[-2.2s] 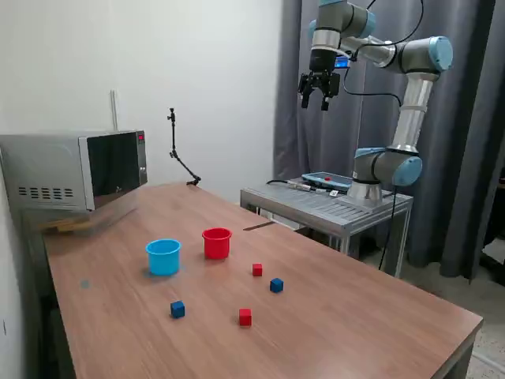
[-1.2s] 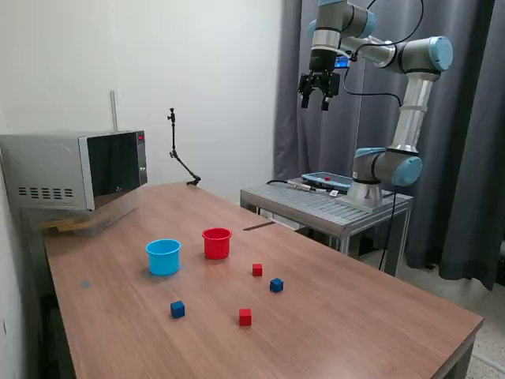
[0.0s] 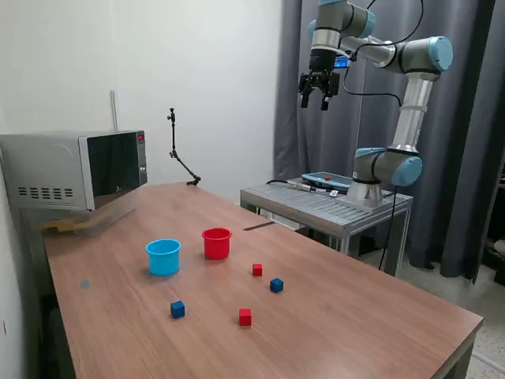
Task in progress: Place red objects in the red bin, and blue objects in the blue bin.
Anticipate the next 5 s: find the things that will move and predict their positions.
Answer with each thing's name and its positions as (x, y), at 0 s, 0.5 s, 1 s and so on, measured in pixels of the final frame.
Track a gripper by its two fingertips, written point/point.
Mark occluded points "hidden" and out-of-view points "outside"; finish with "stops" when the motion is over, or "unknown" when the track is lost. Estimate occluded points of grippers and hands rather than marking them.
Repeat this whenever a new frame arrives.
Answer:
gripper: (305, 108)/(324, 110) (305, 107)/(324, 109) (296, 101)/(315, 102) (266, 108)/(284, 110) (246, 133)/(262, 136) (245, 163)/(262, 167) (267, 194)/(290, 199) (264, 214)/(287, 221) (268, 232)/(291, 240) (267, 242)/(291, 251) (269, 259)/(294, 269)

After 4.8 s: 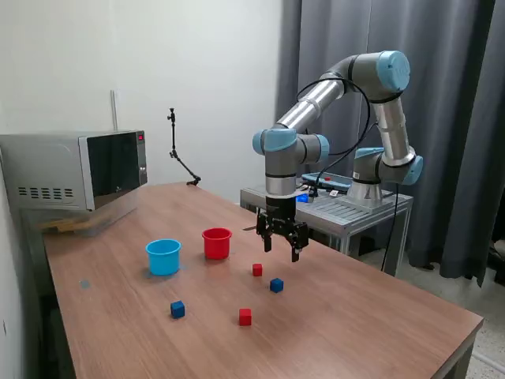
blue cube: (276, 285) (276, 285) (276, 285) (276, 285) (272, 280) (251, 254) (230, 228) (199, 206) (169, 206) (166, 219) (166, 228)
gripper: (269, 252)/(295, 261) (269, 268)/(294, 278) (268, 277)/(293, 288) (267, 281)/(292, 292) (277, 292)/(277, 292) (268, 278)/(268, 278) (237, 237)/(237, 237) (195, 208)/(195, 208) (165, 209)/(165, 209) (162, 223)/(162, 223) (163, 232)/(163, 232)

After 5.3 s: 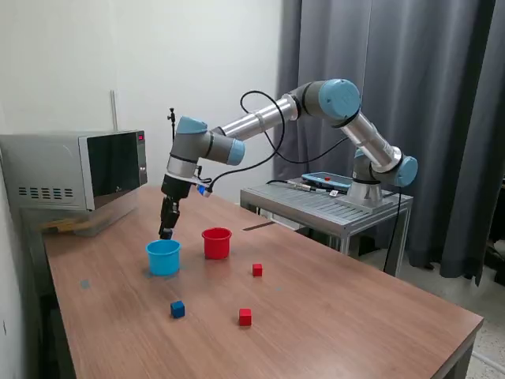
blue cube: (178, 310) (178, 310) (178, 310) (178, 310) (178, 310) (178, 310) (178, 310) (178, 310) (178, 310) (178, 310) (178, 299)
gripper: (163, 237)/(163, 237) (161, 228)/(165, 239) (162, 229)/(168, 239) (176, 241)/(189, 251) (189, 256)/(205, 268) (184, 277)/(200, 291) (179, 295)/(195, 310) (177, 300)/(191, 316) (176, 302)/(191, 318) (182, 316)/(182, 316) (179, 306)/(179, 306)

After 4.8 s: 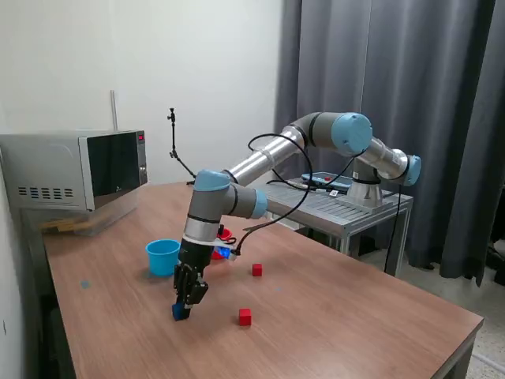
blue cube: (179, 311) (177, 280) (167, 257) (158, 247) (158, 245) (160, 242) (162, 239) (163, 245) hidden hidden hidden
gripper: (182, 314)/(182, 314) (179, 285)/(179, 285) (168, 260)/(168, 260) (158, 251)/(158, 251) (159, 251)/(159, 251) (162, 243)/(162, 243) (164, 243)/(164, 243) (163, 242)/(163, 242) (163, 232)/(165, 245) (169, 236)/(172, 249) (206, 249)/(211, 263)

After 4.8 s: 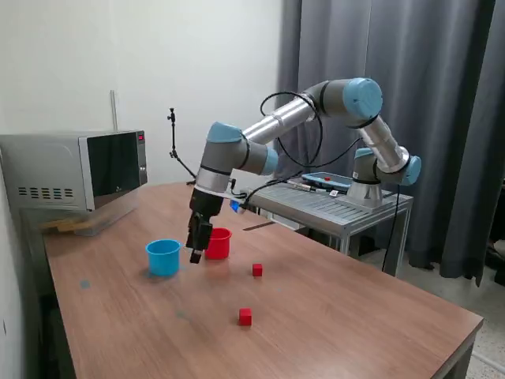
gripper: (190, 248)/(194, 262) (224, 239)/(222, 252) (247, 241)/(245, 254) (283, 267)/(291, 284) (279, 286)/(287, 307) (262, 288)/(275, 307) (250, 291)/(261, 309) (248, 300)/(259, 319) (249, 304)/(260, 325) stops

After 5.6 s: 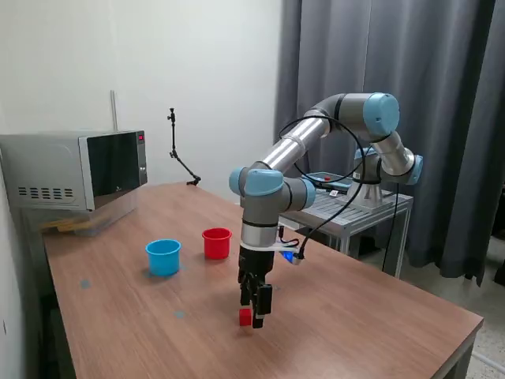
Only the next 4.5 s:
red cube: (245, 317) (245, 317) (245, 307) (243, 278) (241, 248) (239, 213) (241, 206) (239, 209) (238, 212) (236, 214)
gripper: (246, 306)/(257, 326) (248, 320)/(248, 320) (247, 319)/(247, 319) (241, 293)/(241, 293) (243, 249)/(243, 249) (241, 215)/(241, 215) (243, 207)/(243, 207) (243, 213)/(243, 213) (242, 215)/(242, 215) (235, 214)/(235, 214)

